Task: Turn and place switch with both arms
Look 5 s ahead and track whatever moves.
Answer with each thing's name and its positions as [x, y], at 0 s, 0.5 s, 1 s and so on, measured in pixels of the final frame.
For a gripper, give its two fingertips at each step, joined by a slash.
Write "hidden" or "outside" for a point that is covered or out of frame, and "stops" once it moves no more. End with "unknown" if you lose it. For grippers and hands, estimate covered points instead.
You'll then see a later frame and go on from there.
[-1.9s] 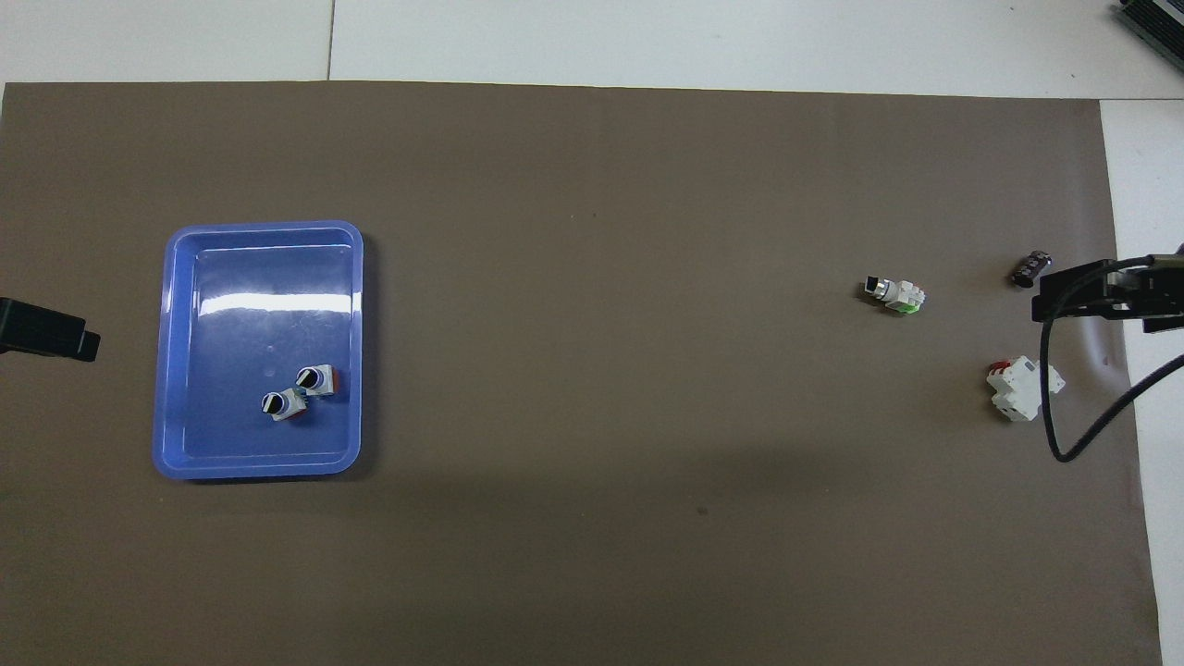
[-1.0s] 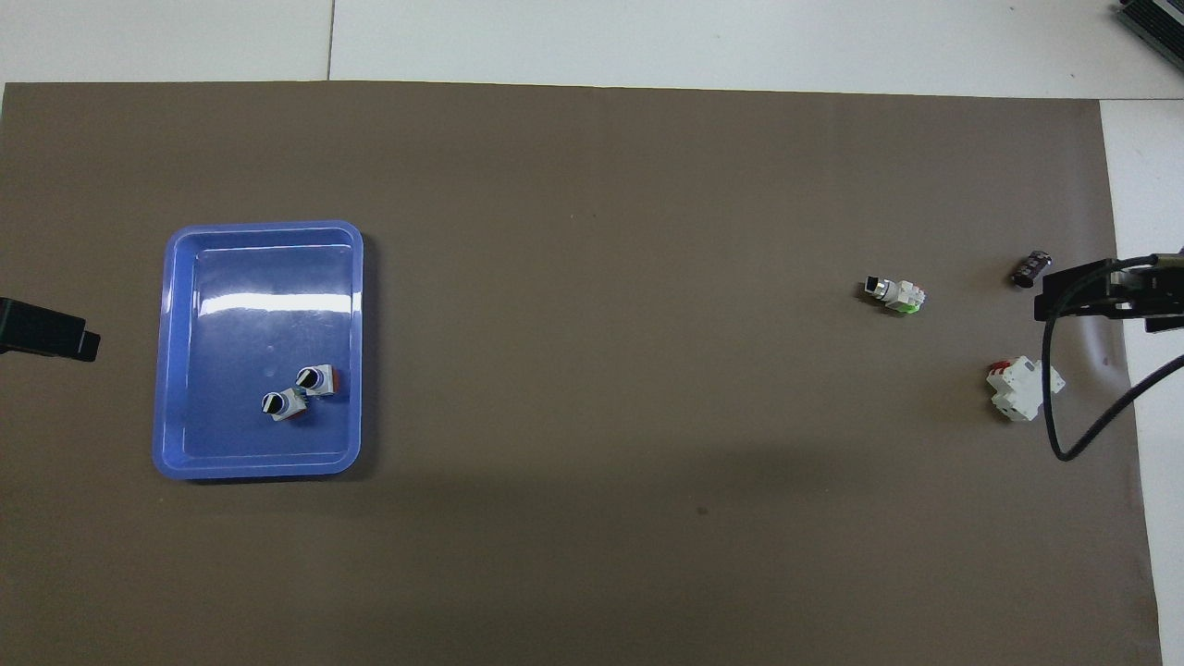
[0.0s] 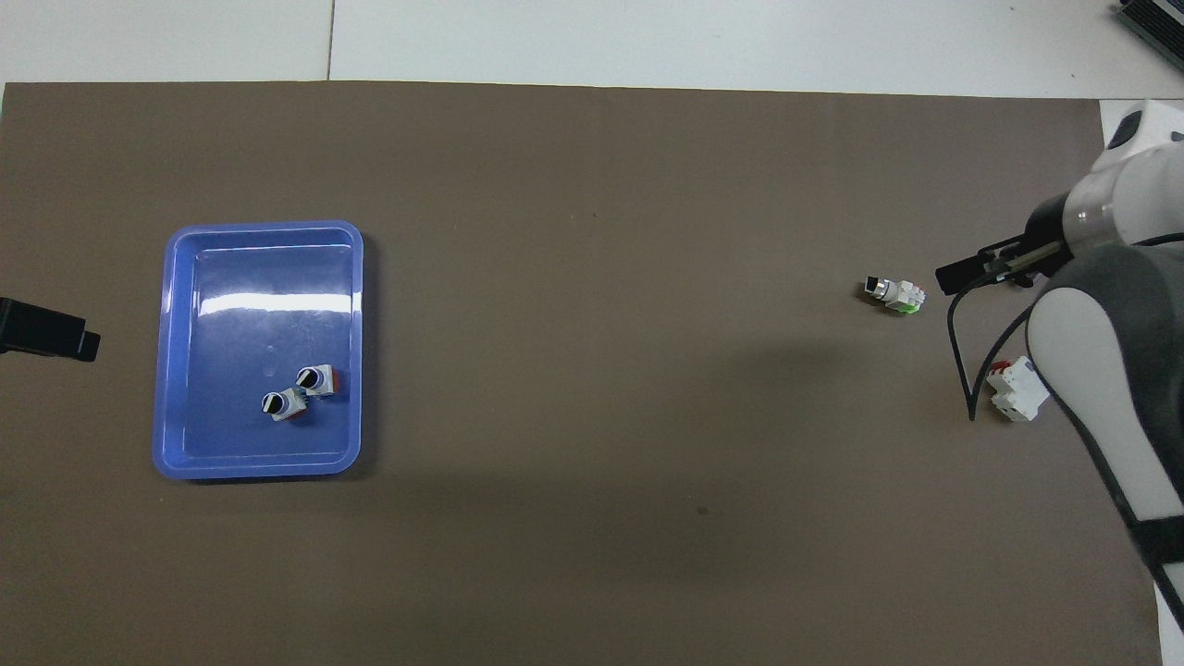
white rotary switch with black knob: [895, 294] [895, 294] [895, 294] [895, 294] [893, 293] [886, 293] [787, 304] [688, 314] [587, 376] [535, 412] [512, 427]
robot's left gripper: [85, 345]/outside [85, 345]/outside [85, 345]/outside [85, 345]/outside [85, 345]/outside [85, 345]/outside [85, 345]/outside [95, 351]/outside [185, 365]/[82, 344] [301, 372]/[215, 375] [374, 425]/[321, 434]
robot's right gripper: [1019, 249]/[942, 278] [934, 245]/[896, 302] [926, 264]/[892, 319] [924, 256]/[888, 310] [915, 283]/[887, 334] [902, 296]/[891, 316] [812, 290]/[807, 311] [692, 304]/[690, 331] [587, 372]/[585, 407] [535, 406]/[533, 443] [530, 411]/[529, 448]

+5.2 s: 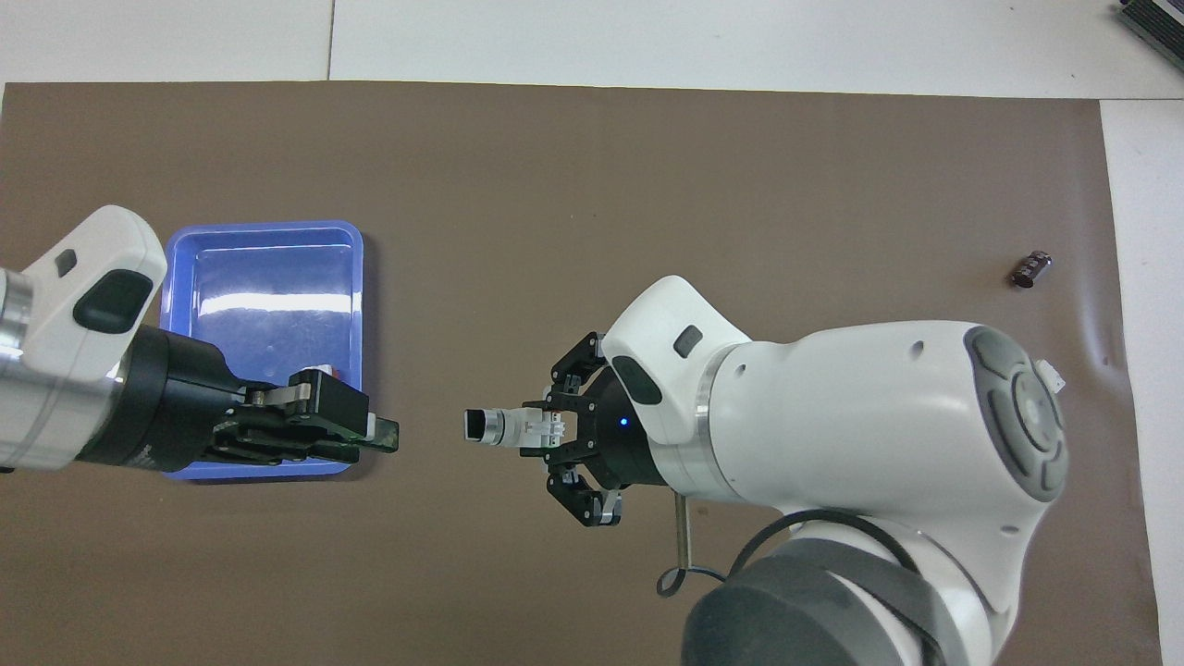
white rotary switch with black knob: [512, 427] [509, 425] [507, 420] [507, 416] [508, 416] [510, 416] [514, 414] [517, 410] [519, 407] stops
robot's left gripper: [391, 436]/[352, 447] [442, 410]/[413, 427] [463, 391]/[438, 411] [472, 400]/[454, 414] [470, 409]/[463, 414] [469, 409]/[464, 414] [475, 404]/[471, 414] [476, 399]/[476, 412] [477, 398]/[478, 410] [479, 395]/[481, 407] [481, 392]/[485, 403]
robot's right gripper: [530, 411]/[529, 448] [525, 407]/[522, 445] [523, 405]/[521, 442] [523, 402]/[520, 439] [524, 401]/[521, 439] [524, 401]/[521, 439] [530, 398]/[526, 436] [533, 394]/[529, 432] stops

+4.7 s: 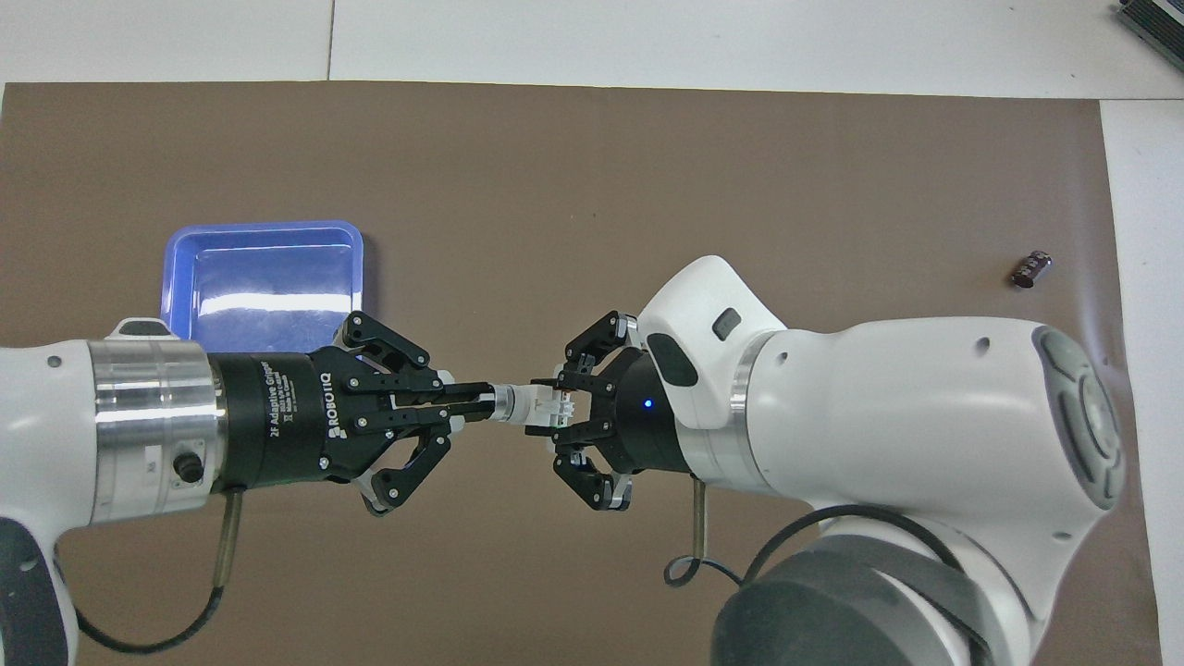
white rotary switch with black knob: [522, 403] [527, 398] [522, 384] [489, 372] [407, 376] [297, 384] [228, 379] [231, 369] [237, 369] [244, 374] [246, 376]
robot's left gripper: [480, 394]/[483, 406] [480, 391]/[484, 402] [483, 380]/[488, 390] [448, 366]/[453, 376] [379, 369]/[382, 378] [268, 376]/[268, 385] [206, 371]/[203, 379] [214, 351]/[210, 357] [220, 361]/[215, 366] [235, 361]/[209, 381] [213, 331]/[158, 351]
robot's right gripper: [538, 390]/[533, 428] [538, 387]/[534, 425] [539, 365]/[523, 468] [592, 323]/[569, 429] [727, 260]/[695, 364] [851, 198]/[803, 295] [973, 217]/[889, 282] [1139, 275]/[1037, 299] [1154, 297]/[1053, 307] [1144, 313]/[1043, 310] [1144, 314]/[1043, 310]

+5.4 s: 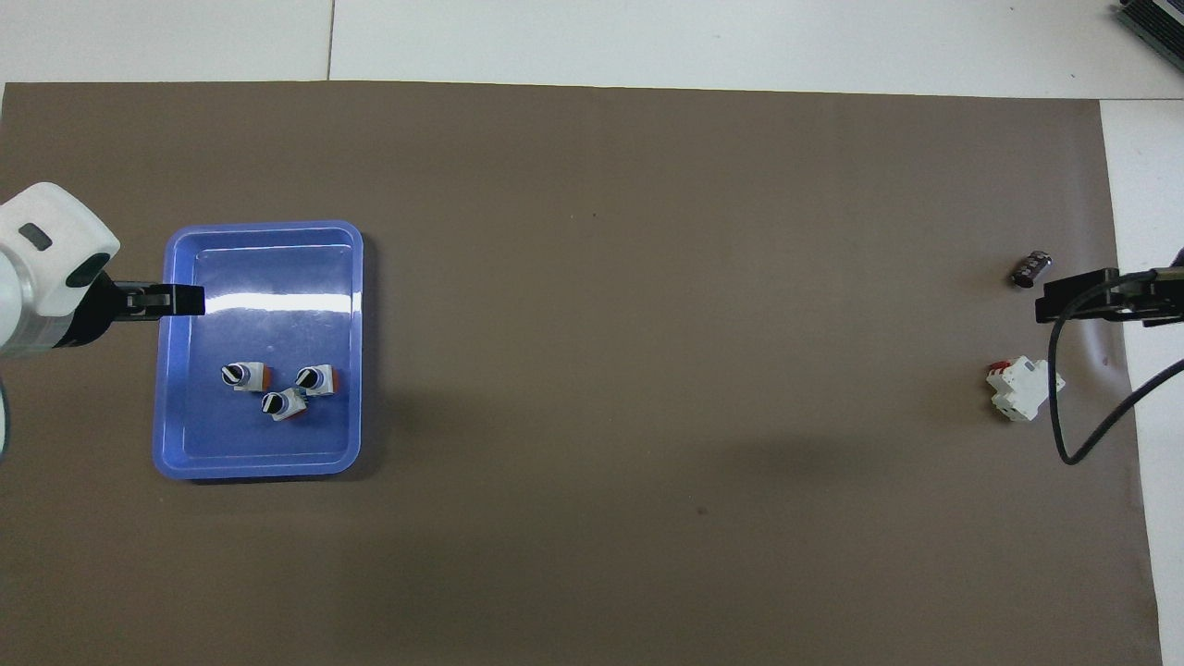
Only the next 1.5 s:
robot's left gripper: [197, 300]/[129, 301] [158, 260]/[53, 252] [115, 262]/[5, 257] [85, 311]/outside

